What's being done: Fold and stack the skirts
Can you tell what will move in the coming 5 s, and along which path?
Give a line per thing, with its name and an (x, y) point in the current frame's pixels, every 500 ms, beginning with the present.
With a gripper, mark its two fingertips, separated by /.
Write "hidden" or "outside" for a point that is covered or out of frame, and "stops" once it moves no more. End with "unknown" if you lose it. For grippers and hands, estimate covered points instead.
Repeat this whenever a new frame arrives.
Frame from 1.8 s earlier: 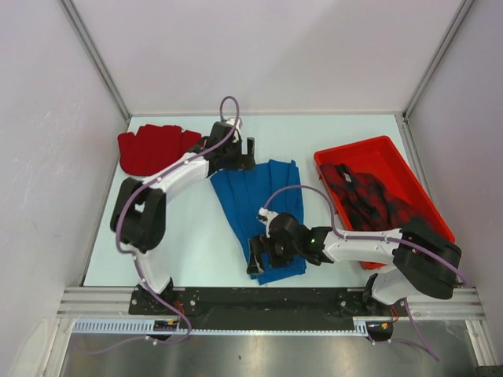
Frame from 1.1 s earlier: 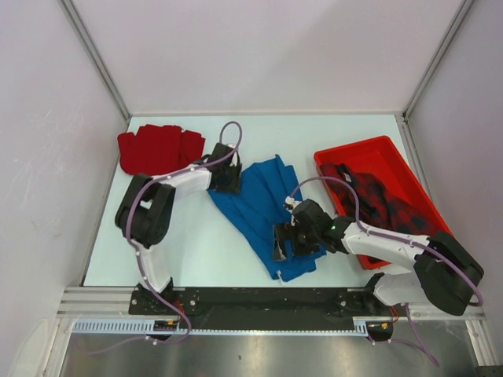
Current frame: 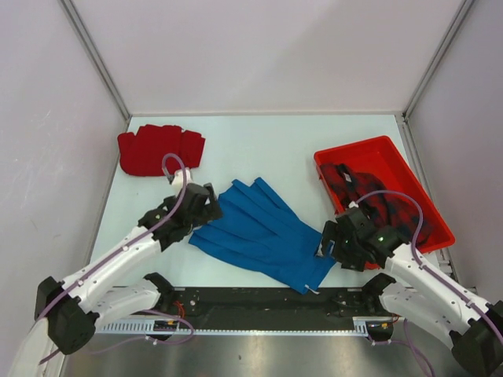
blue skirt: (261, 236) (259, 236) (243, 222) (242, 219) (244, 219) (256, 220) (261, 223) (255, 224) (247, 226) stops
robot's left gripper: (191, 217)/(217, 208) (201, 209)/(226, 201) (193, 215)/(218, 206) (186, 231)/(211, 221) (187, 231)/(212, 222) (191, 229)/(215, 220) (205, 229)/(223, 224) (222, 229)/(229, 227) (228, 227)/(234, 225) (226, 225)/(234, 223) (201, 225)/(224, 216)
robot's right gripper: (315, 255)/(340, 265) (306, 257)/(321, 264) (294, 223)/(305, 224) (294, 220)/(316, 220) (294, 226)/(303, 227) (310, 226)/(311, 226) (319, 221)/(321, 220) (279, 219)/(280, 219) (246, 224)/(247, 224) (239, 219)/(240, 219) (226, 215)/(247, 210)

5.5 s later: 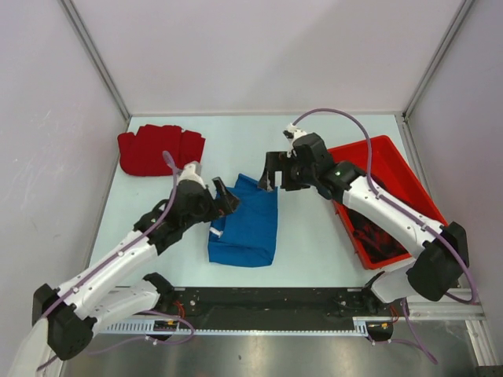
robot's left gripper: (216, 208)/(239, 201) (234, 228)/(257, 226) (224, 223)/(247, 217) (227, 214)/(250, 208) (207, 212)/(231, 203) (215, 251)/(233, 243) (218, 239)/(224, 237) (219, 217)/(228, 215) (213, 204)/(236, 201) (204, 201)/(229, 197) (220, 225)/(241, 222)
robot's right gripper: (259, 184)/(283, 182) (246, 202)/(266, 200) (246, 207)/(266, 206) (256, 209)/(277, 209) (263, 203)/(280, 188) (260, 199)/(275, 187) (270, 203)/(278, 200) (276, 239)/(286, 237) (278, 227)/(303, 229) (291, 214)/(315, 214) (283, 221)/(306, 218)

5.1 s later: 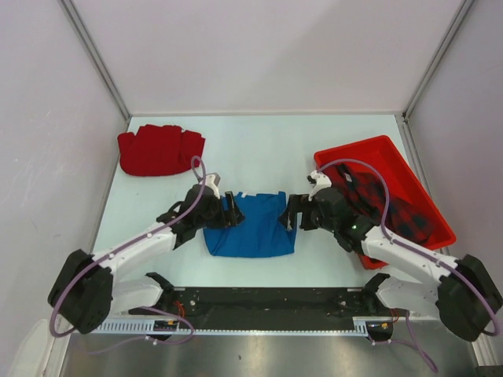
blue skirt: (251, 225) (250, 225) (249, 223) (248, 223) (248, 223) (248, 223) (248, 222) (248, 222) (249, 222) (256, 217) (259, 215)
robot's left gripper: (225, 219)/(244, 217) (237, 214)/(237, 214) (225, 210)/(225, 210) (221, 216)/(221, 216) (225, 212)/(225, 212) (223, 212)/(231, 211) (200, 212)/(225, 205) (204, 244)/(225, 237) (212, 236)/(232, 228) (220, 219)/(238, 213) (234, 213)/(234, 213)
robot's right gripper: (279, 218)/(301, 216) (270, 216)/(285, 215) (267, 216)/(282, 215) (271, 220)/(273, 219) (277, 219)/(278, 219) (279, 221)/(281, 221) (282, 201)/(304, 198) (289, 207)/(313, 203) (287, 208)/(311, 204) (288, 209)/(312, 204) (290, 207)/(315, 202)

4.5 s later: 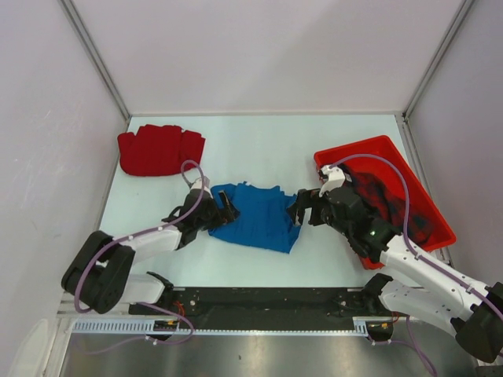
blue skirt: (255, 217) (259, 215) (253, 203) (229, 174) (205, 148) (186, 125) (170, 118) (165, 137) (162, 142) stops
robot's left gripper: (219, 220)/(239, 213) (233, 213)/(234, 213) (227, 200)/(228, 200) (204, 162)/(205, 162) (181, 136)/(182, 136) (169, 111)/(170, 110) (158, 103)/(159, 103) (145, 127)/(146, 127) (132, 139)/(147, 137) (119, 141)/(144, 135) (119, 107)/(146, 98)
robot's right gripper: (288, 208)/(312, 204) (290, 207)/(315, 202) (294, 206)/(320, 201) (303, 203)/(329, 200) (306, 202)/(332, 199) stops

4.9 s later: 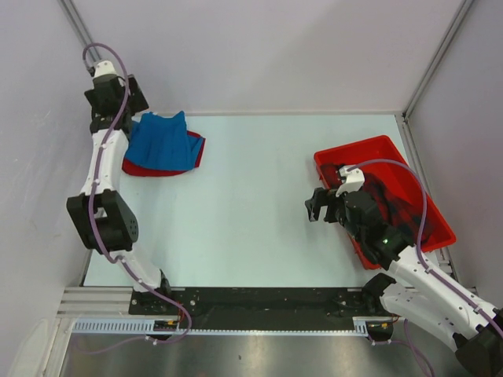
red and dark plaid skirt: (376, 210) (376, 210) (376, 210) (376, 210) (376, 210) (376, 210) (366, 203) (314, 173) (258, 175) (249, 190) (253, 192)
robot's left gripper: (112, 110)/(139, 100) (149, 129)/(173, 127) (153, 132)/(176, 132) (144, 102)/(172, 94) (193, 194)/(219, 188) (192, 195)/(218, 189) (189, 194)/(215, 187) (181, 197)/(207, 188) (153, 207)/(176, 188) (166, 207)/(188, 191) (192, 220)/(213, 208)
robot's right gripper: (307, 201)/(333, 197) (307, 201)/(333, 198) (306, 202)/(332, 198) (315, 196)/(342, 198) (368, 198)/(393, 214) (369, 218)/(374, 222) (380, 178)/(381, 179) (321, 113)/(322, 113) (242, 114)/(243, 113) (299, 220)/(322, 219) (309, 208)/(334, 208)

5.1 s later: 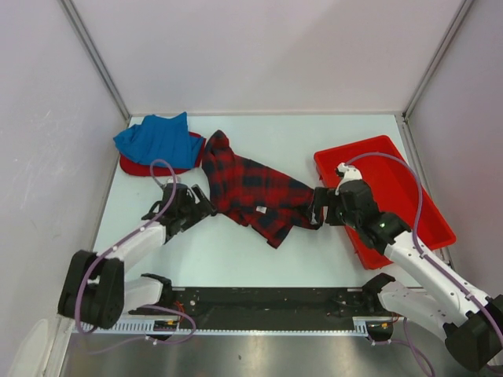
red and dark plaid skirt: (253, 192) (253, 192) (250, 193) (241, 198) (241, 198) (241, 197) (243, 178) (230, 87) (246, 171) (248, 195) (248, 195)
robot's left gripper: (196, 220)/(215, 208) (219, 210)/(219, 210) (208, 205)/(208, 205) (194, 207)/(194, 207) (193, 210)/(193, 210) (192, 211)/(192, 211) (189, 162)/(189, 162) (155, 53)/(155, 53) (182, 241)/(196, 228) (178, 229)/(197, 211) (196, 224)/(216, 209)
robot's right gripper: (308, 210)/(334, 210) (309, 213)/(335, 212) (308, 216)/(333, 215) (307, 218)/(330, 219) (299, 222)/(317, 223) (302, 214)/(302, 214) (299, 167)/(299, 167) (310, 73)/(310, 73) (294, 239)/(304, 236) (284, 234)/(308, 228) (275, 236)/(298, 232)

